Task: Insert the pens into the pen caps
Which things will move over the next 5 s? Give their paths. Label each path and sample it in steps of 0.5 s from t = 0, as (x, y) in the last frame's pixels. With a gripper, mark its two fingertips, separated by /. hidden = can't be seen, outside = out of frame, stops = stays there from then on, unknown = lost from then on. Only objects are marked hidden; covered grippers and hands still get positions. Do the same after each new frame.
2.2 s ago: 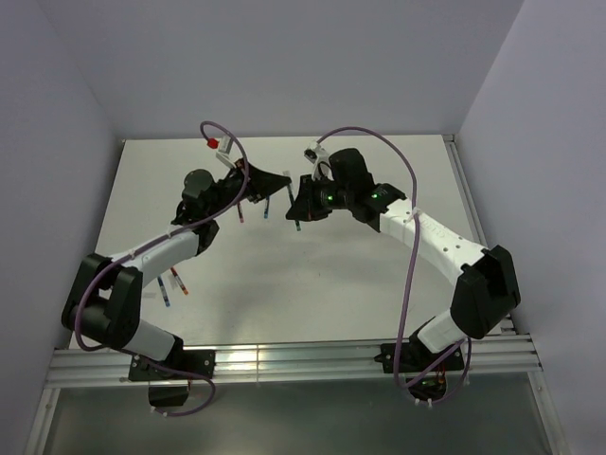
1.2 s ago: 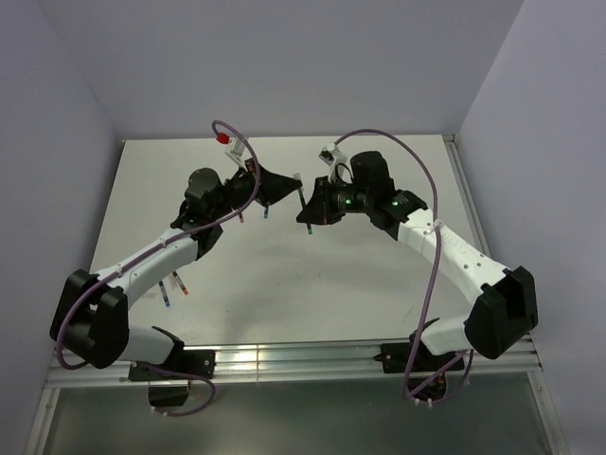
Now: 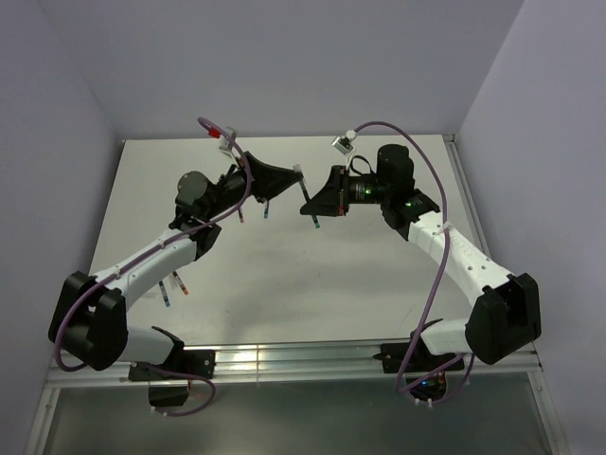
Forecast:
green pen: (308, 199) (317, 168) (301, 176) (283, 187) (279, 186) (278, 185) (278, 185) (279, 186) (280, 179) stops
clear pen cap: (299, 173) (316, 140) (298, 146) (278, 158) (273, 158) (272, 156) stops
robot's left gripper: (302, 177)/(302, 177) (301, 203)/(303, 205) (273, 157)/(278, 162) (278, 153)/(282, 156) (282, 155)/(283, 157) (283, 159)/(283, 159) (283, 159)/(283, 159) (284, 160)/(284, 161) (285, 155)/(285, 155) stops
robot's right gripper: (300, 207)/(301, 207) (306, 173)/(307, 172) (284, 191)/(285, 190) (274, 198)/(274, 198) (269, 198)/(270, 197) (268, 196)/(269, 195) (270, 195)/(271, 194) (271, 196)/(273, 196) (274, 189)/(276, 188) stops

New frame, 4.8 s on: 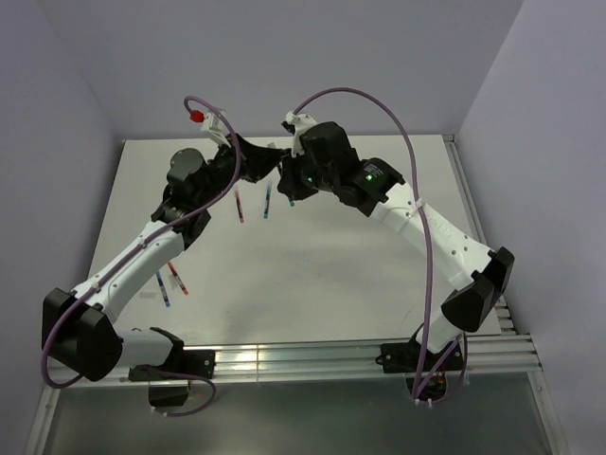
robot's left gripper: (284, 153)/(286, 153) (282, 162)/(283, 162) (282, 159)/(283, 159) (284, 154)/(285, 154) (289, 156)/(290, 155) (282, 158)/(289, 157) (268, 152)/(276, 153) (273, 150)/(282, 151) (276, 148)/(283, 149) stops

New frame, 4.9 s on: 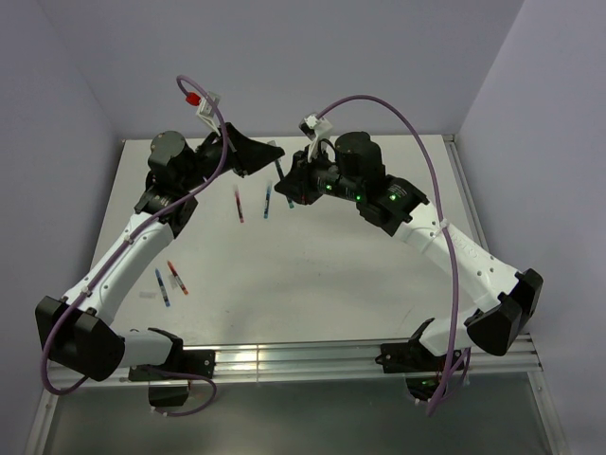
green pen: (282, 176) (282, 176) (281, 175) (280, 175) (279, 180) (281, 179) (285, 175) (287, 176) (288, 183) (289, 185) (283, 193)
clear pen cap: (274, 148) (273, 147) (272, 147) (270, 147) (269, 152) (271, 150) (275, 146) (278, 148) (279, 155) (277, 157) (274, 166)
robot's left gripper: (281, 149)/(282, 149) (280, 148)/(281, 148) (280, 147)/(280, 147) (278, 147)/(278, 147) (278, 154)/(278, 154) (276, 157)/(276, 158) (284, 147)/(284, 147) (286, 151)/(287, 151) (287, 160)/(288, 160) (286, 162)/(286, 162) (284, 170)/(285, 170)
robot's right gripper: (275, 187)/(277, 186) (273, 189)/(279, 185) (271, 192)/(282, 184) (275, 189)/(275, 189) (273, 195)/(274, 195) (271, 199)/(272, 198) (279, 187)/(279, 187) (285, 188)/(287, 188) (284, 198)/(285, 197) (284, 199)/(285, 199) (292, 173)/(297, 169)

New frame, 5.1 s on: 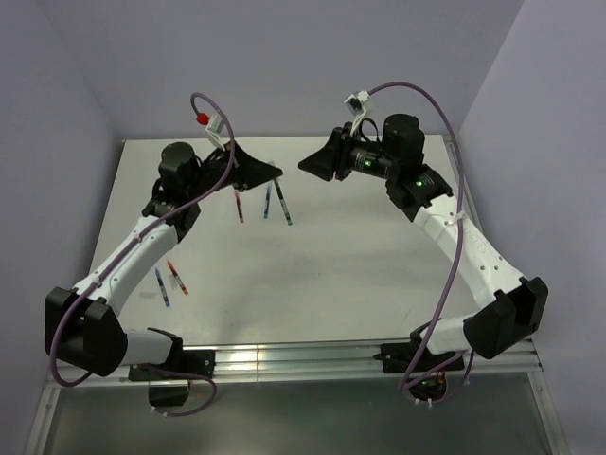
green pen: (281, 196) (259, 177) (250, 197) (249, 204) stops
clear pen cap: (273, 169) (250, 157) (245, 179) (247, 187) stops
robot's left gripper: (279, 170)/(280, 169) (252, 157)/(254, 156) (246, 183)/(247, 183) (242, 187)/(249, 185) (237, 191)/(243, 190) (219, 213)/(224, 210) (174, 228)/(182, 221) (163, 256)/(171, 248) (164, 263)/(173, 255) (166, 265)/(173, 258) (167, 266)/(173, 260)
robot's right gripper: (298, 164)/(304, 161) (316, 160)/(329, 157) (314, 166)/(327, 163) (313, 166)/(326, 163) (313, 167)/(326, 163) (310, 170)/(322, 167) (305, 180)/(317, 176) (301, 185)/(313, 181) (301, 186)/(313, 182) (300, 188)/(312, 184) (298, 190)/(311, 186)

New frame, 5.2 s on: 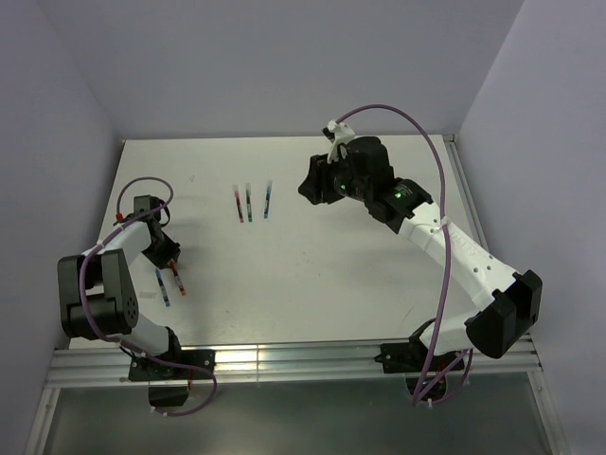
orange pen: (177, 278) (181, 275) (185, 266) (205, 226) (247, 188) (259, 186) (267, 186) (272, 187) (275, 188) (278, 188) (280, 187)
robot's left gripper: (168, 266)/(173, 261) (169, 265)/(172, 262) (170, 263)/(172, 261) (192, 208)/(194, 207) (237, 168)/(239, 166) (249, 165)/(251, 163) (259, 165)/(261, 164) (265, 165)/(267, 164) (266, 167)/(268, 165) (263, 170)/(270, 166) (257, 169)/(269, 161)
robot's right gripper: (298, 190)/(311, 186) (298, 191)/(310, 186) (298, 191)/(310, 187) (286, 198)/(297, 193) (266, 199)/(276, 196) (257, 200)/(269, 197) (256, 200)/(265, 198) (258, 200)/(265, 199) (263, 199)/(263, 199) (267, 200)/(268, 199) (269, 199)/(270, 199)

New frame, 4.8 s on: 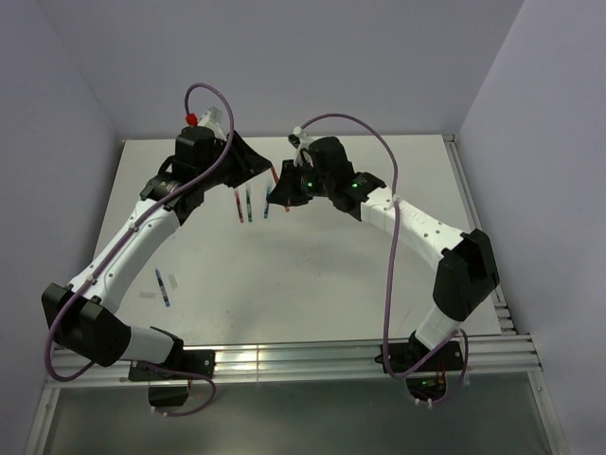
orange pen: (279, 188) (282, 185) (290, 196) (296, 226) stops
clear pen cap: (172, 282) (172, 282) (172, 282) (172, 282) (172, 282) (172, 282) (172, 281) (173, 280) (175, 278) (179, 273) (187, 271)
robot's left gripper: (259, 169)/(269, 162) (251, 169)/(266, 160) (209, 193)/(224, 182) (175, 267)/(191, 253) (166, 270)/(180, 257) (163, 274)/(176, 260) (164, 279)/(177, 265) (167, 278)/(178, 266) (168, 279)/(180, 267) (173, 279)/(185, 267) (183, 276)/(196, 265)
robot's right gripper: (269, 200)/(270, 200) (271, 197)/(272, 196) (280, 207)/(281, 207) (286, 239)/(287, 239) stops

